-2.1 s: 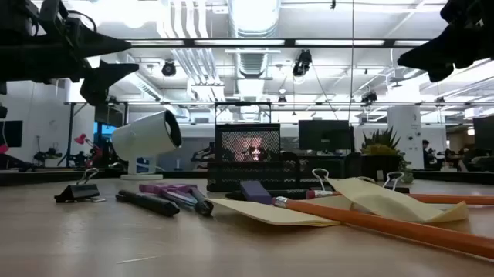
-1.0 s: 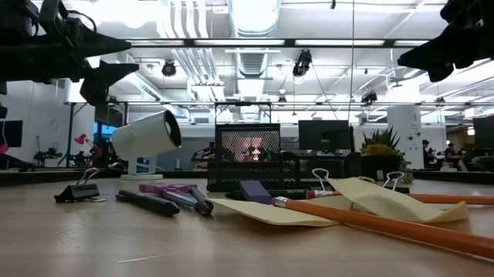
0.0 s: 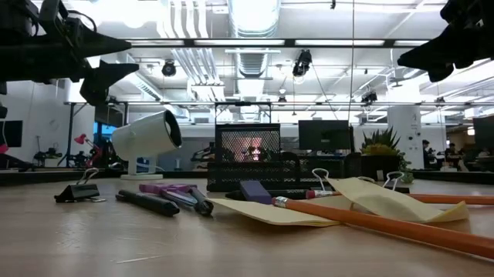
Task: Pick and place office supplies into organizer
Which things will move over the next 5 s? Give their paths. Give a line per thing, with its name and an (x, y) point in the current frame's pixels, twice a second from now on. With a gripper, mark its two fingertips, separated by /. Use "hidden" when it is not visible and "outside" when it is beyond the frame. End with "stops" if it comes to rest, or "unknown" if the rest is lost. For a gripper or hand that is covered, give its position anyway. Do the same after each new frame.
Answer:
robot's left gripper: (136, 71)/(130, 54) (136, 71)/(130, 54) (136, 71)/(130, 54) (136, 71)/(130, 54) (136, 71)/(130, 54) (131, 38)/(121, 15) (127, 28)/(119, 6) (128, 29)/(119, 7) (118, 15)/outside (131, 26)/(124, 3) (130, 34)/(125, 12)
robot's right gripper: (398, 62)/(396, 65) (395, 62)/(393, 61) (393, 60)/(392, 63) (368, 37)/(368, 44) (360, 43)/(360, 50) (367, 81)/(367, 86) (432, 154)/(424, 158) (392, 136)/(380, 140) outside/(480, 131) outside outside

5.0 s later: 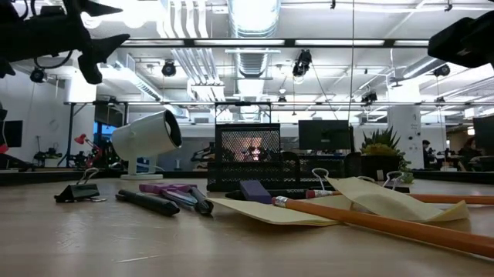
orange pencil: (408, 199) (408, 199) (408, 199) (408, 199) (407, 196) (405, 191) (403, 185) (397, 156) (380, 103) (338, 87) (296, 71)
yellow sticky note: (397, 202) (397, 202) (397, 202) (397, 202) (399, 201) (405, 201) (412, 201) (423, 206) (438, 216) stops
robot's left gripper: (130, 34)/(125, 12) (132, 29)/(126, 5) (135, 33)/(129, 10) (143, 46)/(140, 25) (146, 51)/(143, 29) (146, 51)/(143, 29) (146, 51)/(143, 29) (145, 49)/(142, 28) (148, 53)/(145, 31) (148, 49)/(145, 26) (189, 54)/(191, 35)
robot's right gripper: outside (463, 126)/(450, 132) (489, 159)/(480, 163) (492, 196)/(442, 188) (460, 218)/(429, 212) (437, 215)/(431, 214) (442, 213)/(439, 212) (454, 171)/(449, 171) (392, 106)/(390, 108) (356, 72)/(357, 73) (301, 80)/(302, 81)

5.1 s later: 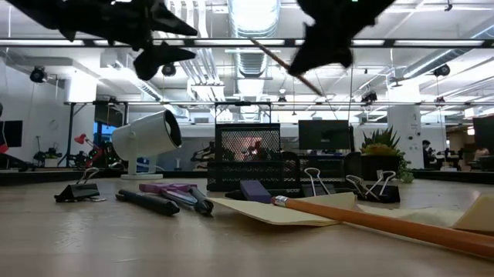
orange pencil: (287, 68) (268, 70) (249, 72) (241, 73) (234, 86) (230, 100) (238, 106) (237, 119) (229, 135) stops
robot's left gripper: (195, 51)/(197, 32) (209, 64)/(211, 47) (222, 56)/(224, 39) (225, 52)/(226, 49) (222, 54)/(222, 53) (220, 66)/(220, 65) (232, 73)/(232, 73) (241, 82)/(241, 81) (227, 92)/(227, 86) (189, 25)/(185, 4) (159, 26)/(148, 1)
robot's right gripper: (285, 75)/(286, 76) (246, 80)/(247, 80) (240, 78)/(241, 78) (240, 79)/(241, 79) (267, 104)/(272, 106) (301, 102)/(309, 103) (306, 92)/(315, 95) (311, 89)/(319, 92) (325, 104)/(332, 107) (373, 142)/(370, 148) (324, 203)/(342, 201)

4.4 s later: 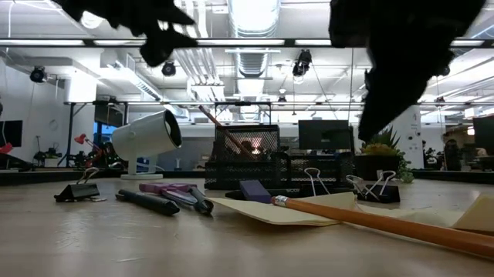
orange pencil: (387, 225) (389, 224) (391, 224) (393, 220) (391, 172) (384, 169) (370, 233) (363, 242) stops
yellow sticky note: (284, 211) (282, 205) (281, 200) (293, 184) (292, 205) (292, 212) stops
robot's left gripper: (196, 37)/(192, 19) (166, 18)/outside (146, 32)/(129, 9) (141, 29)/(123, 7) (143, 29)/(125, 6) (147, 21)/outside (144, 27)/(127, 3) (136, 52)/(119, 31) (134, 57)/(117, 37) stops
robot's right gripper: (362, 136)/(361, 142) (323, 188)/(337, 190) (308, 218)/(333, 210) (358, 240)/(364, 236) (346, 188)/(347, 188) (337, 107)/(343, 109) (342, 86)/(352, 93) (342, 91)/(355, 144) (367, 199)/(372, 197) (311, 273)/(332, 246) (304, 271)/(321, 253)

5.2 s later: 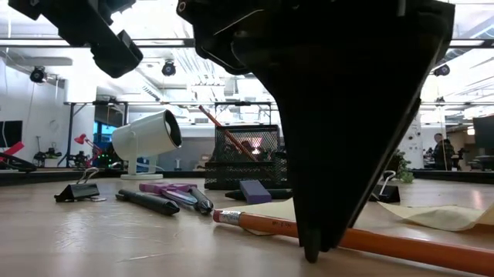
orange pencil: (363, 242) (362, 237) (361, 235) (349, 232) (270, 58) (249, 71) (236, 95) (236, 120) (235, 127) (234, 133) (233, 135)
yellow sticky note: (292, 211) (293, 211) (293, 212) (284, 211) (272, 211) (272, 211) (272, 211) (272, 211) (272, 211) (272, 211) (278, 211)
robot's left gripper: (137, 63)/(120, 45) (139, 90)/(124, 76) (140, 88)/(124, 75) (140, 87)/(124, 73) (139, 73)/(123, 58) (151, 64)/(141, 54) (153, 64)/(144, 54) (152, 68)/(142, 59) (147, 75)/(138, 67) (148, 114)/(125, 117) (182, 157)/(165, 165)
robot's right gripper: (305, 268)/(322, 250) (314, 275)/(324, 262) outside (275, 228)/(276, 228) (244, 45)/(245, 45) (244, 49)/(244, 49) (227, 81)/(227, 81) (232, 115)/(233, 115) (225, 119)/(240, 114) (214, 118)/(237, 114) (218, 125)/(245, 126)

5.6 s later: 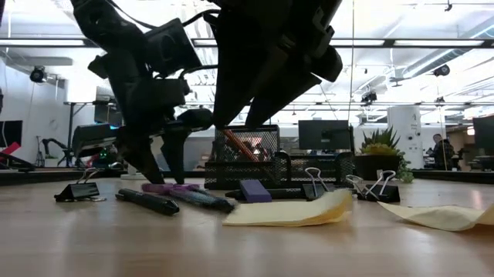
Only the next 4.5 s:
purple-handled scissors: (178, 193) (152, 188) (149, 187) (152, 188) (154, 189) (158, 188) (153, 170) (156, 112) (197, 86) (217, 110)
yellow sticky note: (292, 211) (302, 210) stops
dark grey pen: (211, 200) (231, 196) (235, 195) (236, 195) (236, 195) (236, 195) (234, 196) (225, 197) stops
robot's left gripper: (178, 193)/(165, 198) (145, 193)/(140, 194) (163, 91)/(163, 92) (130, 160)/(126, 162) (153, 183)/(133, 191) (146, 205)/(140, 207) (151, 164)/(146, 166) (143, 112)/(138, 114) (201, 61)/(198, 64) (212, 100)/(209, 103)
robot's right gripper: (220, 124)/(248, 126) (218, 119)/(248, 122) (259, 52)/(287, 59) (226, 74)/(256, 82) (227, 83)/(257, 90) (229, 87)/(259, 93) (234, 94)/(263, 98) (236, 79)/(265, 85) outside/(304, 6) outside

